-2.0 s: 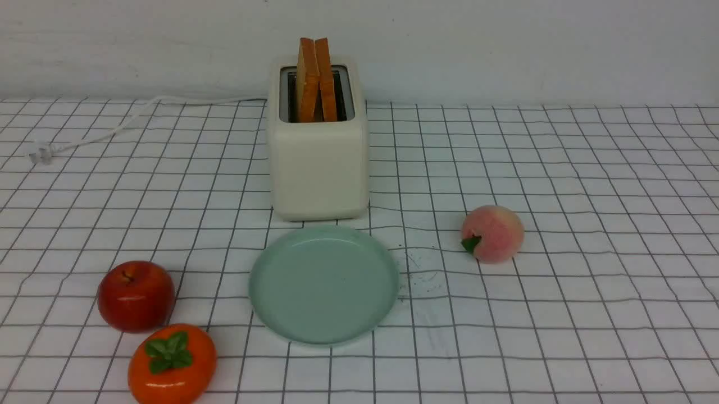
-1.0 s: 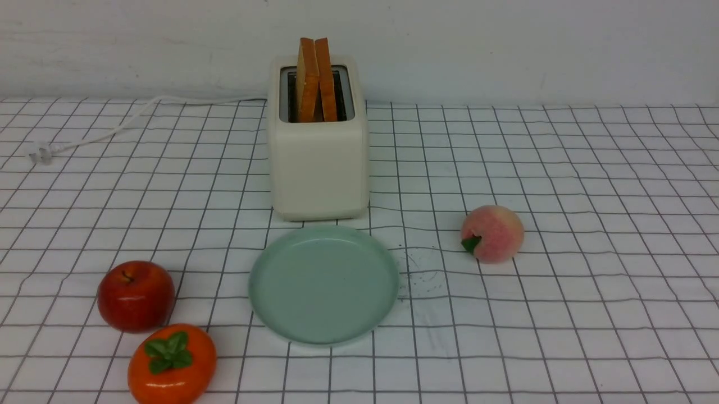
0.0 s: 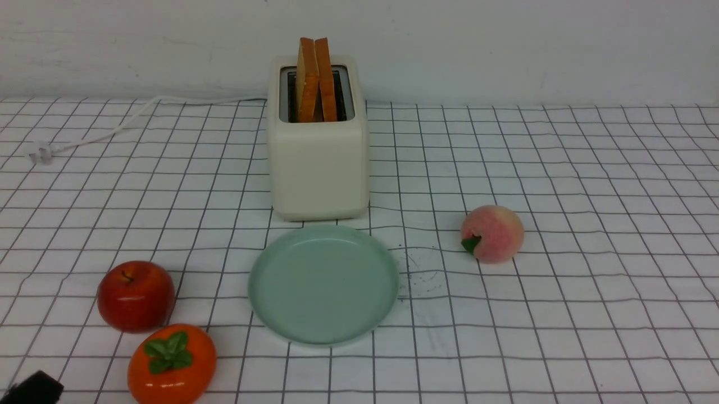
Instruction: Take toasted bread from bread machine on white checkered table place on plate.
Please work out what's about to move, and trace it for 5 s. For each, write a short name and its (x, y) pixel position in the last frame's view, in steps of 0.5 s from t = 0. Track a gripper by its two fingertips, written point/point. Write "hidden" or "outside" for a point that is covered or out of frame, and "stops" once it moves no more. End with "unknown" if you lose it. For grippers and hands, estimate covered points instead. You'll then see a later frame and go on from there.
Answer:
robot's left gripper: (34, 396)/(48, 387) outside outside (190, 53)/(190, 53) (260, 64)/(260, 64) (292, 97)/(306, 98) (288, 101)/(319, 106) (293, 83)/(319, 88) (299, 75)/(322, 81) (291, 78)/(312, 83) (294, 70)/(300, 72)
robot's right gripper: outside outside outside outside outside (714, 144)/outside (709, 154)/(718, 154) (707, 154)/(718, 154) (705, 162)/(715, 162) stops

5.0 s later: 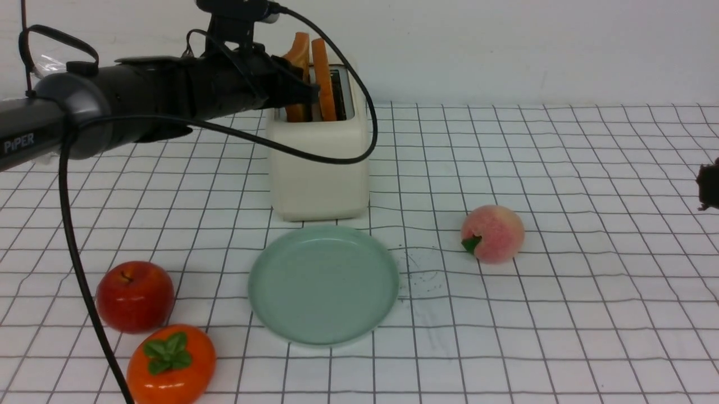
toasted bread slice: (297, 82) hidden (326, 120) (342, 313) (344, 273) (342, 286) (325, 293) stops
robot's left gripper: (294, 70)/(300, 72) outside (287, 92)/(294, 91) (315, 285)/(322, 284) (313, 236)/(320, 235) (310, 267)/(329, 258) (236, 196)/(290, 190) (187, 112)/(187, 112) (138, 179)/(138, 179) (141, 182)/(141, 182) (142, 192)/(142, 192)
robot's right gripper: (703, 167)/(714, 166) outside outside outside outside outside outside (591, 187)/(592, 187) (341, 81)/(349, 81) (313, 65)/(364, 62) (355, 52)/(364, 52)

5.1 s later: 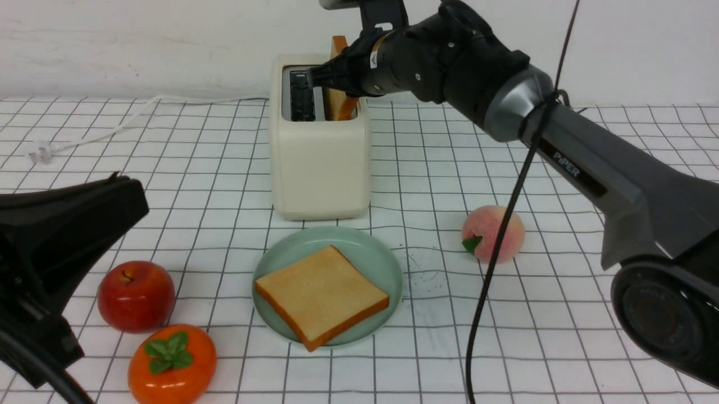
toasted bread slice: (340, 85) (321, 47) (367, 86) (299, 267) (318, 280) (329, 286) stops
robot's left gripper: (141, 191)/(141, 191) (139, 189)/(139, 189) (190, 276)/(190, 276) (139, 368)/(139, 368) (136, 368)/(136, 368) (111, 285)/(111, 285) (5, 346)/(5, 346) (56, 392)/(56, 392) stops
robot's right gripper: (355, 52)/(364, 53) outside (389, 10)/(399, 10) (313, 190)/(320, 192) (354, 186)/(382, 196) (563, 130)/(570, 131) (683, 344)/(685, 343) (683, 327)/(686, 327) (696, 339)/(699, 340) outside outside

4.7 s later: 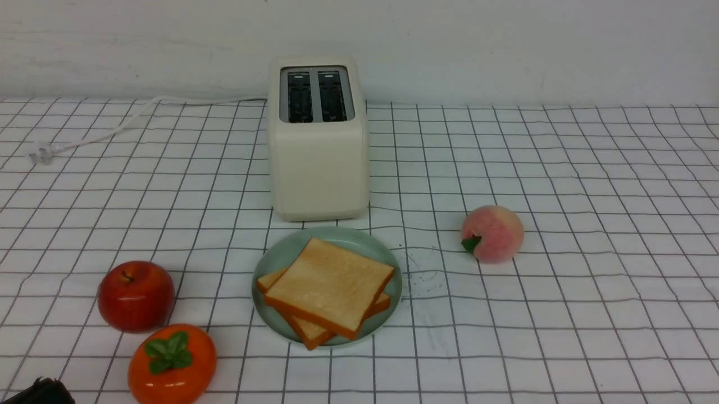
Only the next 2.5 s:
robot's left gripper: (57, 393)/(58, 394) (57, 393)/(58, 394) (49, 387)/(50, 388) outside outside outside

